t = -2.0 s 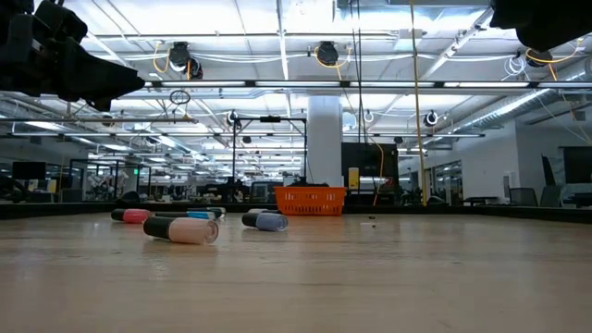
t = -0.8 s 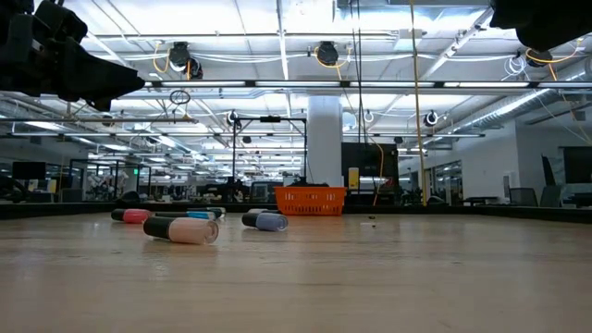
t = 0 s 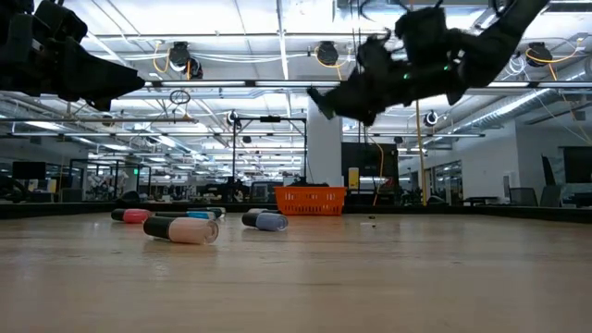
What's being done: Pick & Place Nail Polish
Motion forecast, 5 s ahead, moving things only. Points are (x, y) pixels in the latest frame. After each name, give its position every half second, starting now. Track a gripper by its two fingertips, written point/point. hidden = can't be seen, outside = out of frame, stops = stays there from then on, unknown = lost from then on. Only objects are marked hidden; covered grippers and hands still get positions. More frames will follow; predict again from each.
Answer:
dark green nail polish bottle: (319, 101) (311, 143) (304, 178) hidden hidden hidden hidden hidden hidden hidden hidden
robot's right gripper: (316, 98)/(317, 104) (314, 144)/(317, 147) (311, 176)/(317, 178) (306, 121)/(311, 128) (371, 56)/(369, 66) (420, 63)/(417, 71) (431, 68)/(430, 72) (446, 67)/(446, 67) (476, 11)/(476, 11) (464, 37)/(464, 37) (462, 81)/(462, 81)

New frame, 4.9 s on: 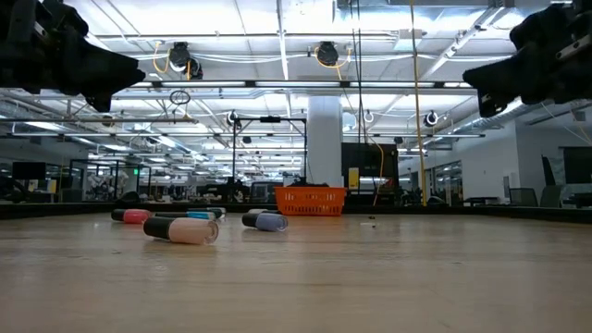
red nail polish bottle: (131, 216) (131, 216) (131, 216) (131, 216) (131, 216) (135, 216) (149, 216) (212, 132) hidden hidden hidden
robot's left gripper: (147, 74)/(141, 65) (156, 115)/(156, 107) (167, 155)/(161, 144) (126, 201)/(108, 210) (132, 219)/(113, 230) (130, 224)/(119, 229) (139, 222)/(136, 223) (203, 160)/(201, 160) outside outside outside
robot's right gripper: (465, 71)/(465, 71) (462, 84)/(462, 84) (462, 81)/(462, 81) (460, 85)/(460, 85) (460, 86)/(460, 86) (461, 87)/(461, 87) stops

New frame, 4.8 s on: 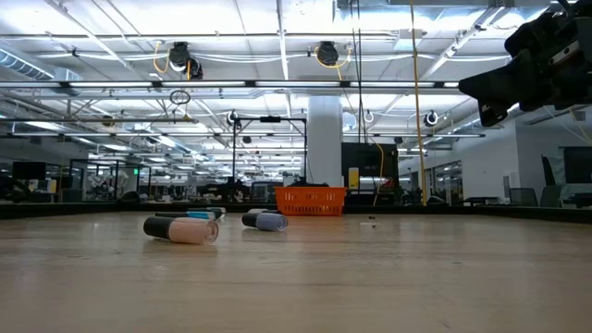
red nail polish bottle: hidden hidden hidden (317, 133) (311, 143) (306, 163) hidden hidden hidden hidden hidden
robot's left gripper: outside outside (296, 108)/(296, 109) (315, 127)/(315, 130) (298, 151)/(300, 152) (304, 172)/(306, 171) (303, 171)/(307, 171) (270, 125)/(273, 123) (198, 180)/(205, 180) (195, 204)/(203, 207) (194, 223)/(202, 226)
robot's right gripper: (461, 89)/(461, 89) (459, 90)/(459, 90) (437, 104)/(437, 104) (414, 132)/(414, 132) (415, 138)/(415, 138) stops

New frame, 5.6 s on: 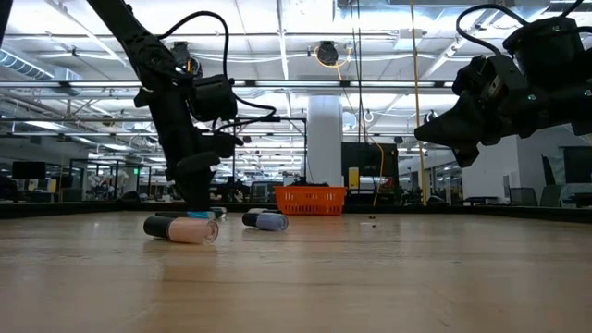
black nail polish bottle: (208, 213) (211, 212) (224, 174) (261, 96) hidden hidden hidden hidden (314, 146) (307, 161) hidden
robot's left gripper: (190, 228)/(194, 230) (194, 229)/(194, 229) (215, 183)/(216, 184) (265, 109)/(266, 108) outside outside outside (303, 79)/(304, 77) (313, 149)/(315, 148) (305, 165)/(308, 164) (297, 167)/(308, 163)

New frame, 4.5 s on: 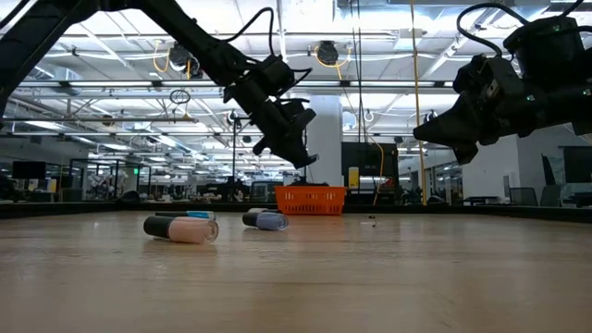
robot's left gripper: (305, 165)/(308, 164) (297, 167)/(308, 163) (260, 128)/(269, 121) (175, 172)/(176, 166) (173, 196)/(179, 195) (175, 209)/(181, 207) (170, 226)/(174, 228) (169, 229)/(171, 232) (168, 230)/(170, 233) (167, 231)/(168, 233) (175, 226)/(174, 227)

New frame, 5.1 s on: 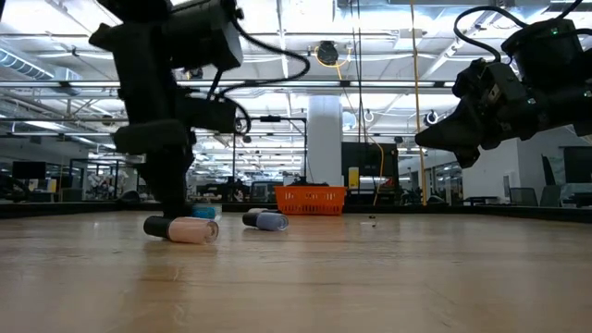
blue nail polish bottle: (192, 212) (234, 162) (275, 115) (299, 106) (302, 117) (313, 154) hidden hidden hidden hidden hidden
robot's left gripper: (185, 218)/(184, 219) (232, 164)/(230, 168) (269, 116)/(268, 120) (325, 111)/(325, 112) (302, 122)/(303, 121) (310, 159)/(312, 158) (307, 160)/(314, 158) (289, 129)/(290, 127) (202, 152)/(189, 148) (158, 177)/(132, 176) (174, 215)/(151, 219)

